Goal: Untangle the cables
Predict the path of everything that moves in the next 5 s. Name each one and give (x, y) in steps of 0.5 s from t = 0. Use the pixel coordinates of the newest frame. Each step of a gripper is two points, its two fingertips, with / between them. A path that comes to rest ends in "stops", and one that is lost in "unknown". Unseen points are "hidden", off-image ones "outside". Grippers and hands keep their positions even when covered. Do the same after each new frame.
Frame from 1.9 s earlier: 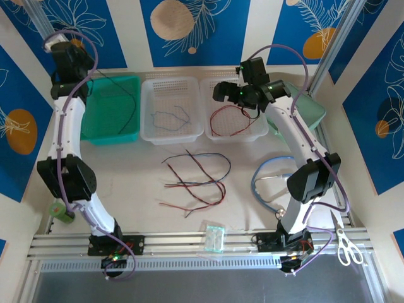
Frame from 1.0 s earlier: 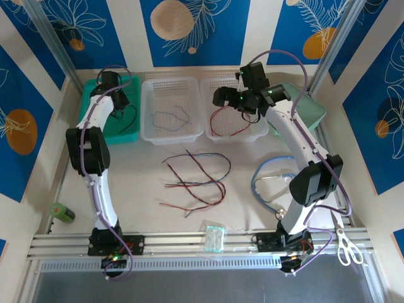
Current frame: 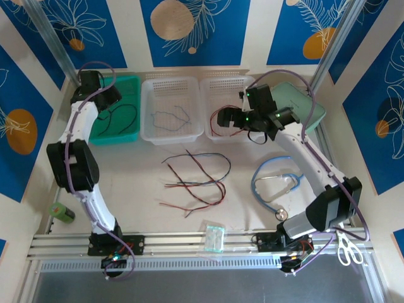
black wire: (199, 181) (199, 181) (199, 181) (199, 181) (199, 181) (200, 179) (200, 177) (199, 171) (199, 169) stops
red wire: (199, 181) (199, 181) (199, 181) (199, 181) (199, 181) (200, 179) (200, 177) (199, 171) (199, 169) stops
robot's left gripper: (103, 106)/(116, 97) (124, 127)/(137, 120) (144, 161)/(155, 153) (149, 165)/(159, 156) (137, 151)/(147, 142) (133, 145)/(144, 137) (143, 146)/(150, 137) (169, 141)/(173, 138) (177, 140)/(180, 137) (180, 139)/(180, 139) (186, 133)/(186, 133)
robot's right gripper: (222, 119)/(244, 121) (204, 167)/(222, 162) (184, 183)/(195, 178) (175, 176)/(181, 173) (178, 176)/(182, 173) (180, 175)/(180, 174) (182, 169)/(182, 169) (184, 149)/(184, 149) (186, 151)/(186, 151) (186, 150)/(186, 150) (196, 143)/(207, 138)

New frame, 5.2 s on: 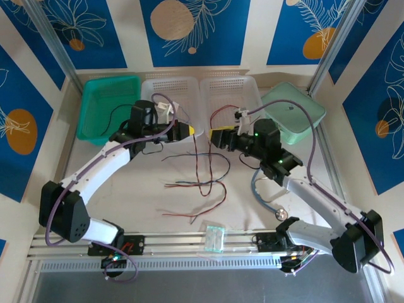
robot's left gripper: (193, 132)/(193, 132) (195, 135)/(195, 135) (199, 139)/(199, 139) stops
robot's right gripper: (210, 131)/(219, 129) (210, 130)/(215, 129) (198, 130)/(200, 129) (195, 133)/(198, 131) (199, 135)/(202, 134) stops

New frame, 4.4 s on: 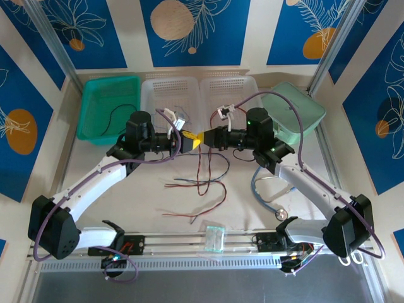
black wire: (204, 167) (204, 167) (204, 167) (204, 167) (204, 166) (203, 165) (203, 165) (204, 166) (204, 167) (202, 165) (199, 157)
red wire: (204, 167) (204, 167) (204, 167) (204, 167) (204, 166) (203, 165) (203, 165) (204, 166) (204, 167) (203, 164) (201, 155)
robot's left gripper: (200, 141)/(200, 141) (200, 141)/(200, 141) (199, 140)/(200, 140) (199, 136)/(200, 138) (199, 136)/(199, 136) (192, 130)/(192, 130) (190, 130)/(194, 134) (195, 131)/(200, 136) (201, 136)/(203, 137) (199, 133)/(199, 134) (189, 125)/(189, 125)
robot's right gripper: (199, 135)/(201, 134) (200, 135)/(202, 135) (201, 135)/(201, 135) (201, 134)/(201, 134) (202, 134)/(202, 134) (210, 130)/(210, 130) (207, 132)/(207, 132) (204, 131)/(204, 131) (203, 132)/(203, 132) (207, 130)/(207, 130) (221, 126)/(221, 126)

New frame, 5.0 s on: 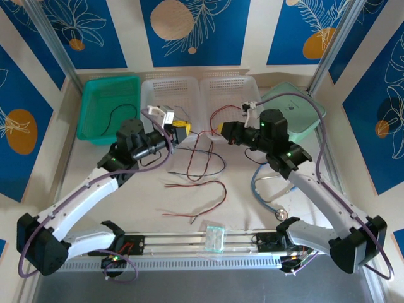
black wire: (199, 157) (198, 138) (196, 119) (199, 106) (157, 110) (114, 114) (132, 116) (153, 116) (153, 117) (153, 117) (167, 120)
red wire: (201, 155) (204, 136) (207, 117) (213, 98) (165, 109) (116, 121) (130, 126) (146, 124) (146, 126) (145, 126) (169, 137)
blue and black twisted cable: (198, 162) (197, 157) (196, 151) (198, 157) stops
robot's left gripper: (189, 126)/(189, 126) (183, 104)/(184, 104) (176, 79)/(176, 79) (168, 59)/(169, 60) (147, 64)/(147, 64) (105, 71)/(105, 71) (133, 74)/(133, 74) (146, 76)/(146, 76) (146, 79)/(146, 79) (146, 80)/(146, 80) (144, 75)/(144, 75)
robot's right gripper: (221, 126)/(221, 126) (231, 108)/(231, 108) (238, 84)/(238, 84) (253, 53)/(253, 53) (283, 46)/(284, 46) (320, 49)/(320, 49) (254, 68)/(263, 71) (185, 129)/(194, 112) (150, 125)/(154, 106) (143, 118)/(143, 117) (168, 126)/(168, 125)

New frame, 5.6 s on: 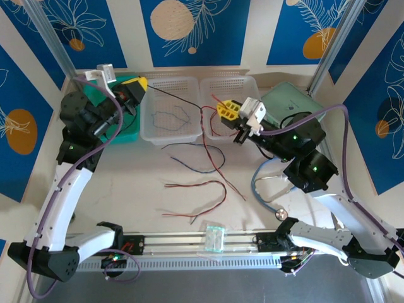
black wire: (200, 133) (188, 107) (161, 120) (134, 134) (120, 142) (118, 146) (127, 149) (135, 152) (142, 153) (145, 151) (144, 143)
red wire: (217, 145) (219, 106) (245, 112) (271, 118) (279, 110) (273, 96) (253, 98) (234, 100) (228, 113) (231, 121) (231, 121)
robot's left gripper: (143, 79)/(143, 79) (140, 77)/(140, 77) (121, 81)/(121, 81) (84, 97)/(84, 97) (67, 101)/(67, 101) (76, 99)/(77, 99) (90, 103)/(90, 103) (93, 106)/(93, 106) (105, 107)/(105, 107) (107, 105)/(107, 105) (104, 76)/(104, 76)
robot's right gripper: (218, 105)/(219, 104) (252, 87)/(253, 87) (282, 82)/(282, 82) (306, 80)/(306, 80) (318, 80)/(318, 80) (306, 40)/(307, 40) (250, 5)/(251, 5) (234, 43)/(234, 42) (240, 102)/(241, 102) (244, 121)/(247, 122) (239, 102)/(255, 108)

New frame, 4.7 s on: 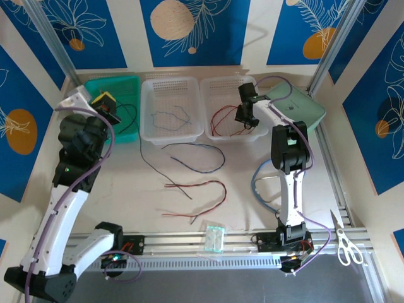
black wire: (145, 150) (142, 138) (140, 129) (141, 129) (141, 130) (142, 131) (142, 131) (135, 110) (128, 84) (120, 64) (114, 91)
robot's left gripper: (106, 94)/(107, 94) (104, 70)/(105, 70) (106, 71)/(106, 71) (105, 72)/(105, 72) (106, 72)/(106, 72) (106, 73)/(106, 73) (104, 73)/(104, 73) (103, 66)/(104, 66) (89, 14)/(89, 14) outside (80, 19)/(81, 19)
robot's right gripper: (241, 119)/(251, 122) (235, 108)/(254, 116) (218, 123)/(235, 134) (214, 122)/(230, 133) (214, 119)/(229, 131) (211, 118)/(228, 128) (209, 124)/(228, 130) (213, 118)/(231, 125) (219, 93)/(237, 102) (215, 92)/(232, 103) (210, 86)/(225, 97)

